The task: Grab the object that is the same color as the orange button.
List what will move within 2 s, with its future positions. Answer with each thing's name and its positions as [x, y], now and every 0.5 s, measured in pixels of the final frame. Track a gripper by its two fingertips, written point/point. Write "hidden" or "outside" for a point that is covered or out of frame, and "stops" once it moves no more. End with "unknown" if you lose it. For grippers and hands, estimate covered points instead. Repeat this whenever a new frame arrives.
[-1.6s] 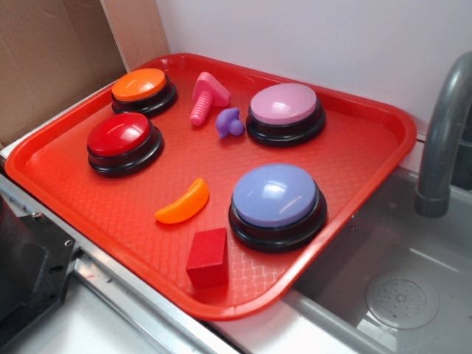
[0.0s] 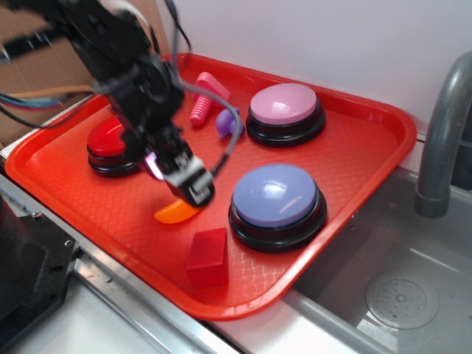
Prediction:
orange toy fruit slice: [184, 204] [184, 203] [181, 202] [170, 194] [150, 159]
robot's right gripper: [169, 176]/[203, 194] [186, 201]/[219, 221] [185, 206]/[206, 219] [179, 205]/[200, 216] [157, 153]/[180, 162]

